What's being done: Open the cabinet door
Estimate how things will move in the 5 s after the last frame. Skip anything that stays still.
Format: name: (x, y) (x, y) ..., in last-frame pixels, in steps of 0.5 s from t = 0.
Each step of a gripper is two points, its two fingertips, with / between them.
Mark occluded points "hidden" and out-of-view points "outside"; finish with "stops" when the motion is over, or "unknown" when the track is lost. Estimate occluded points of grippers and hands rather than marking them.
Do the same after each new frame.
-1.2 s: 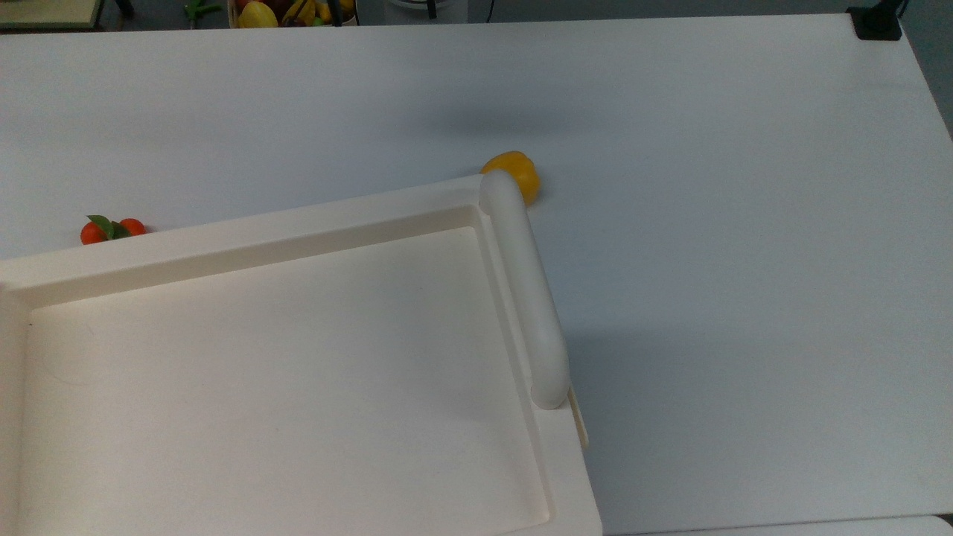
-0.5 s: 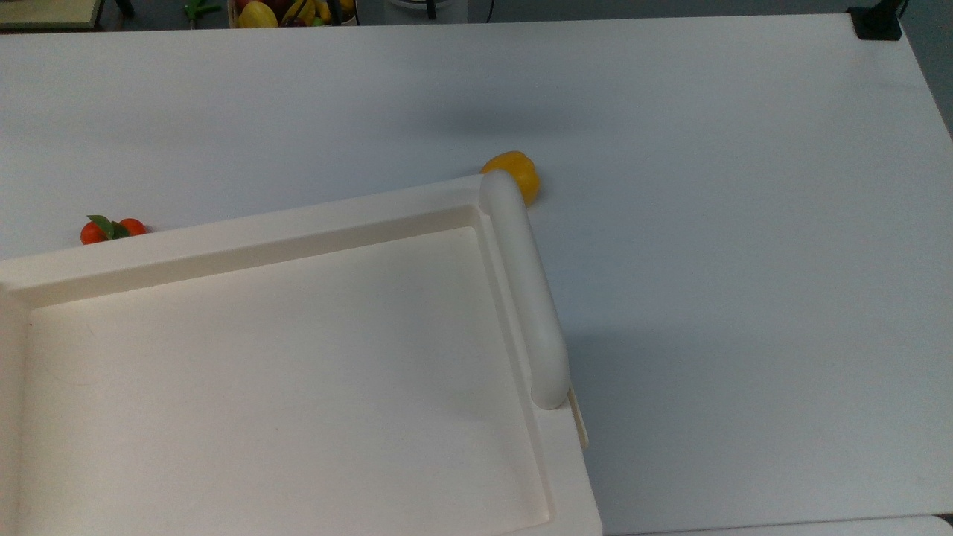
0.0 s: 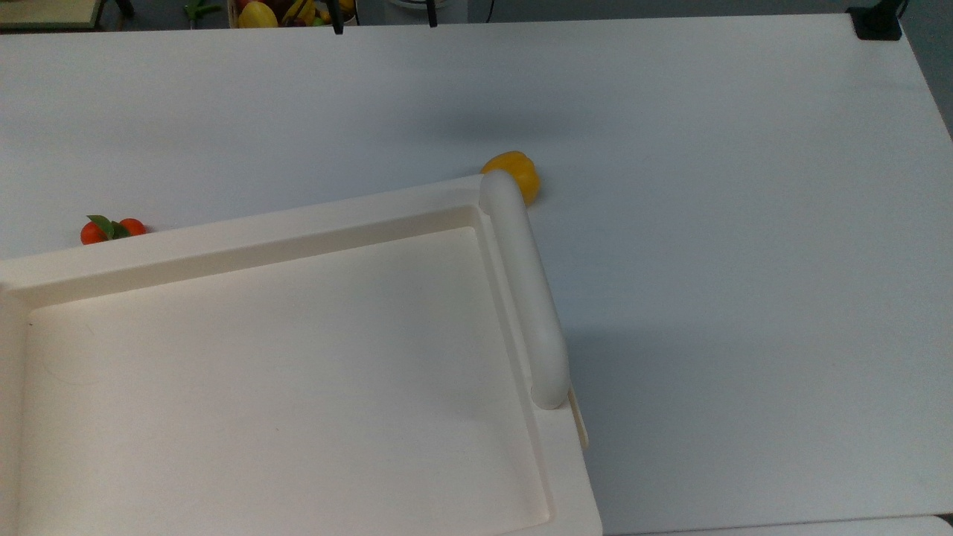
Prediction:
cream cabinet door: hidden hidden hidden hidden hidden hidden hidden (266, 231) (233, 204) (201, 187) (177, 180)
gripper: (347, 36)/(432, 29) (370, 120)/(461, 112) (388, 202)/(473, 196) (392, 249)/(461, 244) (404, 259)/(447, 257) (418, 260)/(435, 259) (410, 236)/(426, 235) (371, 166)/(386, 166) (314, 110)/(317, 110) (227, 73)/(236, 74) (136, 23)/(181, 31)

